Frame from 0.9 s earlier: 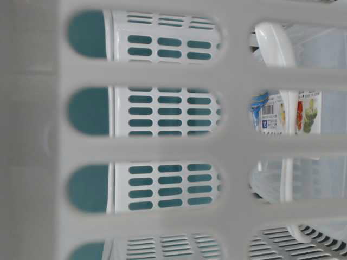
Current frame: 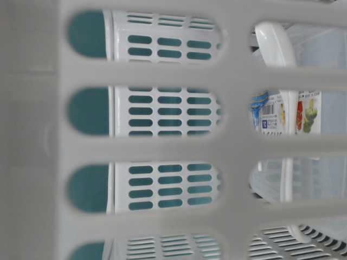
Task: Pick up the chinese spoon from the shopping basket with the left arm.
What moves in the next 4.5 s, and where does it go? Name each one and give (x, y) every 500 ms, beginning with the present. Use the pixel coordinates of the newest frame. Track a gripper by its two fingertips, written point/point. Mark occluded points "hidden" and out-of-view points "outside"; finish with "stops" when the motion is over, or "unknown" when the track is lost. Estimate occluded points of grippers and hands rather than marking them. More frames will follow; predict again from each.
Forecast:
white chinese spoon: (285, 123) (285, 123) (285, 123) (285, 123) (247, 123) (124, 127) (56, 129) (57, 127) stops
black robot gripper: outside (124, 148)/(115, 152) (237, 125)/(225, 127) (307, 118)/(293, 116) (267, 119)/(255, 118) (137, 124)/(127, 123) (65, 126)/(56, 126) stops

